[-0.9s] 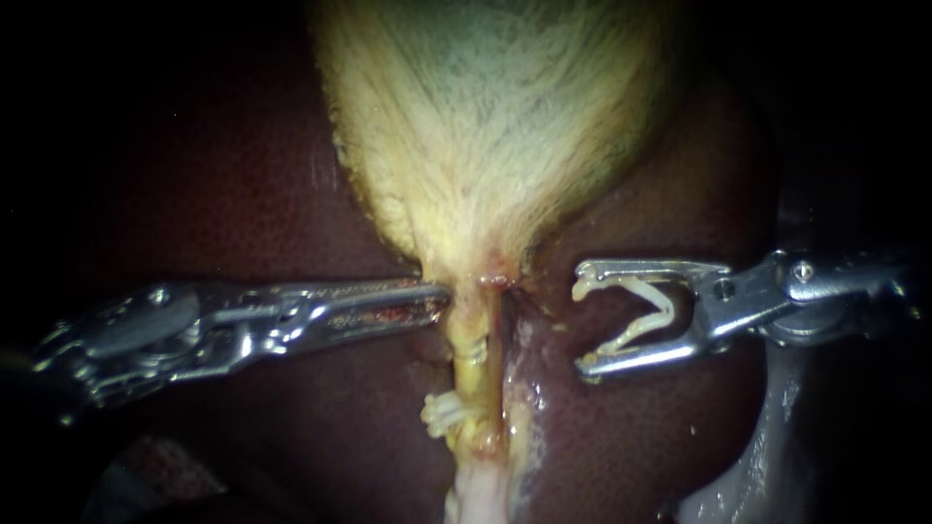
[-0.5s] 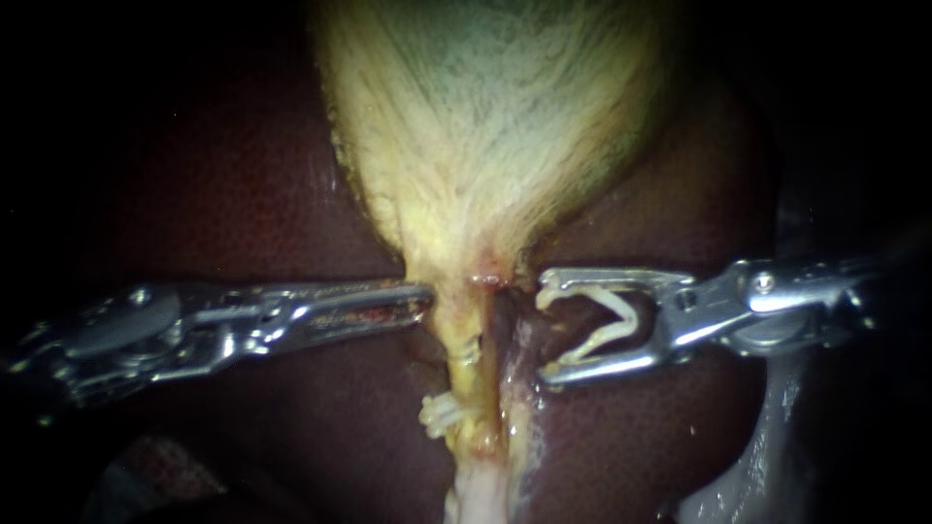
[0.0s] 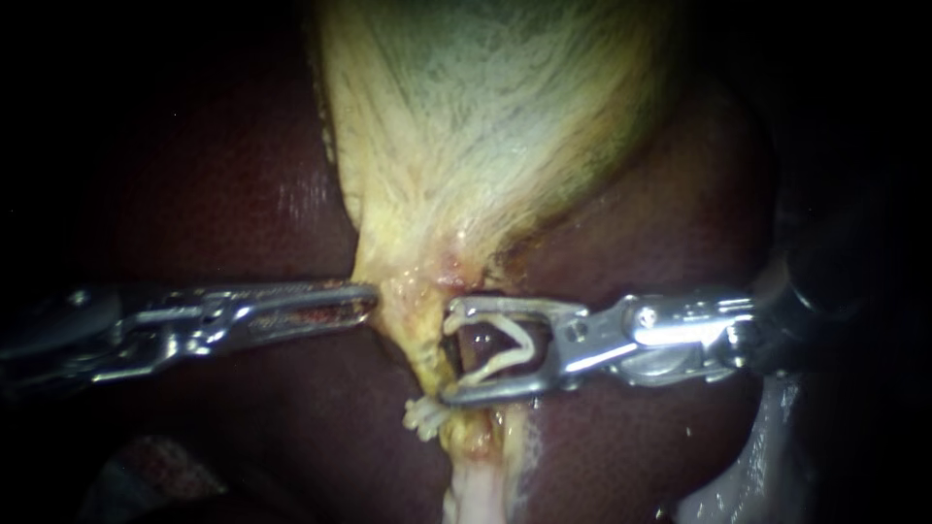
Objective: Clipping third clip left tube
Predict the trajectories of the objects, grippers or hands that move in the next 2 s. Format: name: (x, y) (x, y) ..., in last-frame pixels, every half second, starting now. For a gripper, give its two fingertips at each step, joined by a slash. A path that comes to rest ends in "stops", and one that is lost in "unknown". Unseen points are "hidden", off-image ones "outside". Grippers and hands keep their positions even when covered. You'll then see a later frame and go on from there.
white polymer clip: (489, 351) (472, 358) (453, 365) (435, 372) (424, 376)
left gripper: (377, 294)/(374, 310) (371, 304)/(368, 319) (381, 305)/(378, 320) (390, 305)/(387, 321) (396, 306)/(393, 322)
right gripper: (449, 306)/(441, 397) (434, 313)/(425, 403) (414, 319)/(407, 408) (395, 324)/(389, 413) (383, 327)/(379, 416)

